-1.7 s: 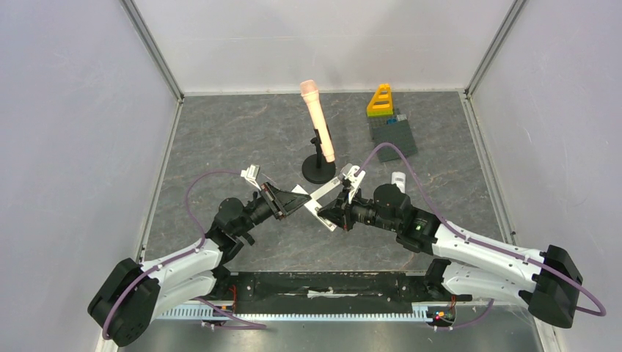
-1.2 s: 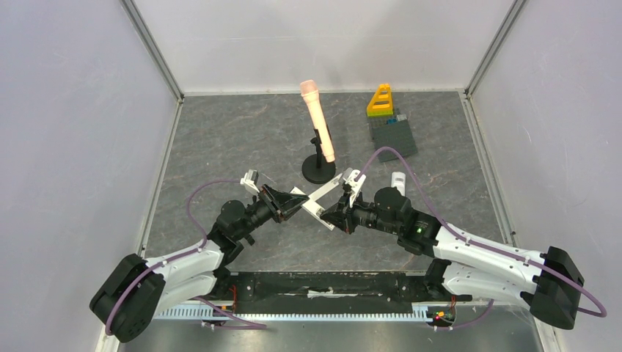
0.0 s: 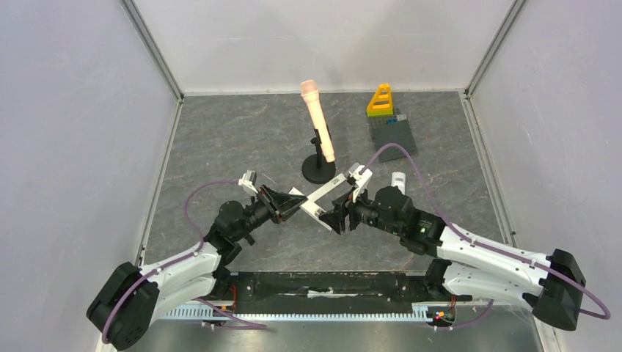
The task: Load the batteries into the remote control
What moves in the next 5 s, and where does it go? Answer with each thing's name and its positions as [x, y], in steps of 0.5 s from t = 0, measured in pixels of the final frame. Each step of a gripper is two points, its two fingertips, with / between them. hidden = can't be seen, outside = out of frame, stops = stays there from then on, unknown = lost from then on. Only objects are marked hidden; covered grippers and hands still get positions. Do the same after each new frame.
white remote control body: [311, 209] [310, 209] [310, 209] [309, 208] [309, 207] [305, 210] [300, 220] [313, 229] [318, 231] [319, 233] [324, 236]
robot's left gripper: [305, 199]/[306, 197] [304, 200]/[305, 198] [303, 199]/[304, 197] [303, 198]/[304, 196] [302, 196]/[303, 195] [299, 199]/[300, 198] [292, 210]/[295, 208] [304, 217]/[306, 216] [310, 218]/[313, 216] [305, 220]/[310, 216] [285, 213]/[298, 207]
robot's right gripper: [320, 215]/[332, 202] [316, 214]/[336, 211] [313, 212]/[327, 220] [312, 214]/[321, 222] [311, 215]/[319, 223] [322, 210]/[332, 216] [331, 201]/[353, 195] [323, 241]/[339, 222] [321, 243]/[332, 227] [323, 240]/[327, 234] [336, 244]/[339, 237]

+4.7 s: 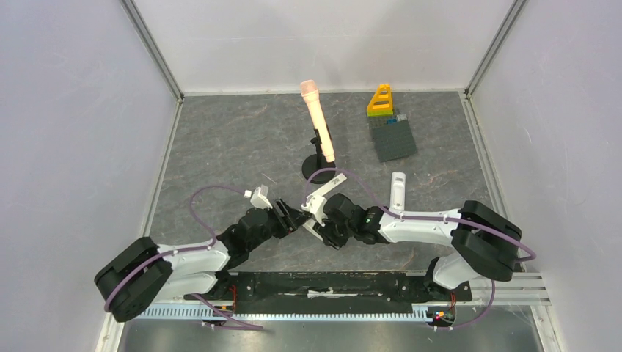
white remote back cover: [327, 188] [327, 188] [327, 188] [327, 188] [327, 188] [327, 188] [328, 191] [325, 202] [315, 214] [317, 220] [318, 225]
robot's left gripper: [299, 220]/[309, 215] [280, 210]/[294, 204] [279, 209]/[293, 203] [282, 210]/[295, 203] [294, 207]/[306, 201] [305, 198]/[315, 192] [309, 198]/[318, 192] [302, 202]/[311, 196] [291, 213]/[301, 208] [289, 219]/[299, 214] [294, 221]/[303, 217]
robot's right gripper: [326, 241]/[329, 234] [342, 246]/[344, 239] [340, 250]/[346, 233] [341, 214]/[357, 199] [354, 193]/[369, 192] [342, 172]/[356, 171] [335, 178]/[345, 176] [336, 197]/[347, 197] [325, 208]/[336, 207] [325, 225]/[336, 224] [329, 229]/[342, 229]

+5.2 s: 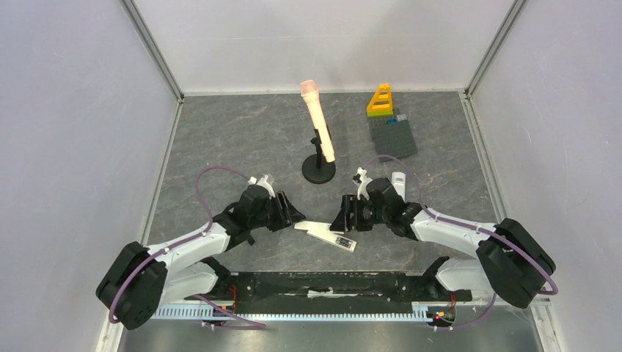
white remote back cover: [319, 228] [320, 228] [319, 231] [320, 231] [321, 231] [323, 228] [327, 220] [336, 219] [341, 223] [344, 209] [357, 175]
robot's left gripper: [296, 221]/[304, 217] [297, 222]/[305, 219] [294, 228]/[301, 225] [292, 230]/[301, 226] [294, 236]/[303, 231] [300, 232]/[303, 230] [304, 224]/[304, 224] [320, 209]/[320, 209] [321, 214]/[321, 215] [302, 173]/[316, 178] [330, 185]/[338, 187]
robot's right gripper: [331, 228]/[344, 227] [332, 231]/[345, 229] [331, 230]/[343, 228] [334, 229]/[348, 226] [334, 230]/[348, 228] [333, 227]/[346, 225] [334, 223]/[348, 222] [332, 213]/[345, 201] [335, 225]/[335, 221] [333, 203]/[333, 203] [356, 169]/[356, 169]

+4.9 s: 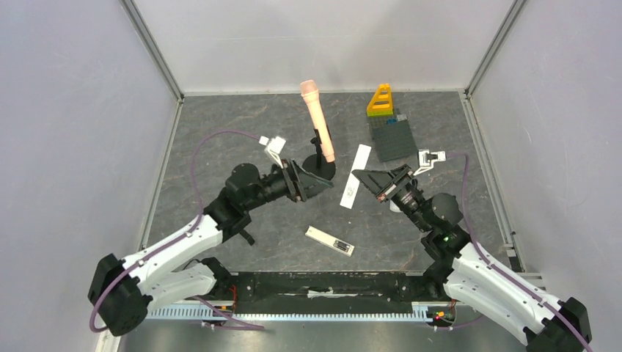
white remote control body: [329, 241] [329, 241] [329, 241] [329, 241] [329, 241] [330, 241] [330, 241] [331, 236] [332, 228] stops
white remote back cover: [356, 176] [362, 170] [360, 179] [350, 217] [344, 230] [343, 229] [345, 241] [347, 247] [342, 235] [332, 227] [332, 227]
robot's left gripper: [324, 181]/[332, 183] [351, 191]/[355, 193] [350, 198]/[350, 198] [325, 234]/[325, 234] [320, 241]/[320, 241] [313, 222]/[319, 238] [288, 214]/[305, 217] [288, 225]/[302, 223] [289, 221]/[302, 219] [286, 215]/[299, 210] [293, 217]/[305, 212]
robot's right gripper: [354, 170]/[354, 170] [361, 161]/[361, 161] [365, 168]/[370, 172] [354, 206]/[369, 186] [356, 231]/[362, 219] [356, 232]/[357, 232] [358, 260]/[359, 260] [355, 251]/[355, 251] [352, 244]/[352, 244] [341, 232]/[341, 232] [338, 229]/[338, 229]

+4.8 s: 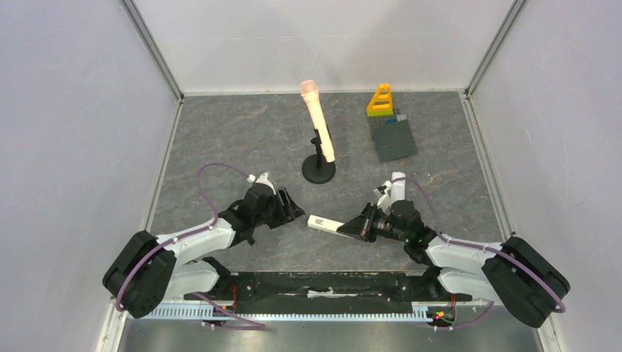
robot's left gripper: [291, 217]/[303, 212] [294, 216]/[306, 211] [298, 221]/[310, 216] [303, 221]/[314, 218] [304, 221]/[315, 219] [309, 221]/[317, 220] [313, 221]/[318, 221] [317, 220]/[321, 220] stops
robot's right gripper: [338, 230]/[338, 230] [340, 232]/[340, 232] [341, 231]/[341, 231] [341, 231]/[341, 231] [343, 230]/[343, 230] [343, 230]/[344, 231] [344, 232]/[347, 233] [349, 232]/[355, 237] [358, 241]/[365, 245] [357, 236]/[366, 241] [359, 234]/[363, 236]

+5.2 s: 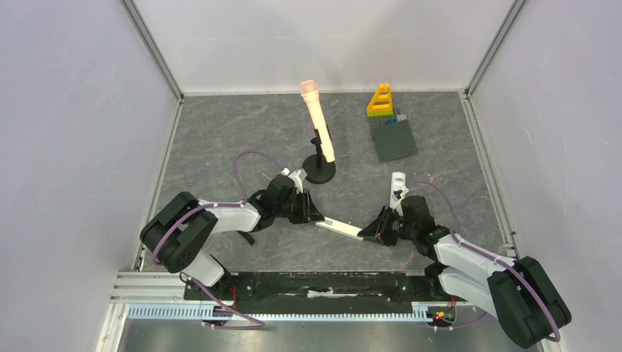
robot's right gripper: [360, 235]/[362, 237] [359, 235]/[362, 237] [351, 232]/[362, 237] [346, 230]/[359, 235] [349, 230]/[360, 234] [361, 221]/[375, 225] [368, 229]/[385, 231] [361, 239]/[374, 241] [358, 240]/[371, 243] [363, 243]/[369, 245] [365, 246]/[367, 246]

